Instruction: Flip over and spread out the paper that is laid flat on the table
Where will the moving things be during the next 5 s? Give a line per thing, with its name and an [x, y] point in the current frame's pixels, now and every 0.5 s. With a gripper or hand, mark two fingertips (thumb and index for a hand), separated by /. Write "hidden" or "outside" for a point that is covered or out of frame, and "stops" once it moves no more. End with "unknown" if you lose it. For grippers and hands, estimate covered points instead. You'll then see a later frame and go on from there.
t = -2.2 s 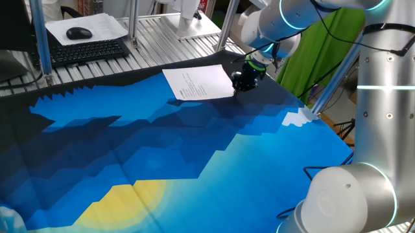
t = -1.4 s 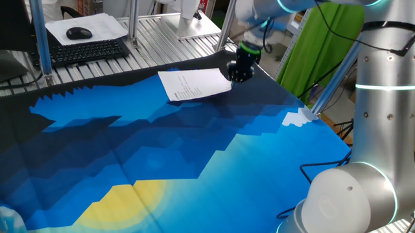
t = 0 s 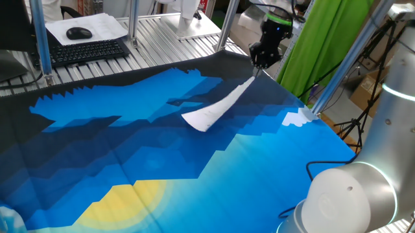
white printed paper sheet: [219, 108] [217, 111] [215, 108] [216, 106] [217, 107] [219, 109] [225, 103] [247, 93] [258, 96] [260, 109] [260, 115]
gripper: [255, 78]/[255, 78] [254, 78]/[254, 78] [255, 80]/[255, 80] [254, 80]/[254, 80] [254, 79]/[254, 79] [254, 80]/[254, 80] [264, 66]/[264, 66] [280, 53]/[280, 53] [270, 60]/[270, 60] [256, 73]/[256, 73] [252, 77]/[252, 77]

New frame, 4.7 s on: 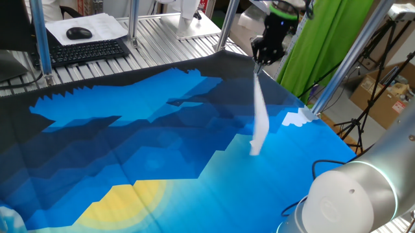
white printed paper sheet: [261, 115] [260, 115] [258, 115] [255, 115] [256, 115] [258, 115] [257, 110] [254, 111] [249, 113] [236, 124] [232, 126]
gripper: [256, 73]/[256, 73] [252, 77]/[252, 77] [251, 78]/[251, 78] [251, 78]/[251, 78] [252, 78]/[252, 78] [252, 78]/[252, 78] [252, 78]/[252, 78] [250, 78]/[250, 78] [235, 82]/[235, 82] [224, 83]/[224, 83] [222, 85]/[222, 85]

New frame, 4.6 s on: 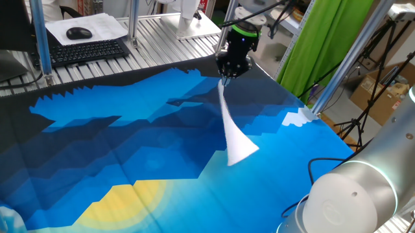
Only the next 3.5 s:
human hand: outside outside outside outside outside [83, 25]/[84, 31] [93, 35]/[100, 43] [97, 39]/[106, 47]
gripper: [223, 84]/[223, 84] [222, 85]/[223, 85] [216, 84]/[227, 87] [220, 86]/[224, 87] [222, 86]/[222, 86] [223, 87]/[223, 87] [233, 88]/[233, 88] [233, 89]/[233, 89]

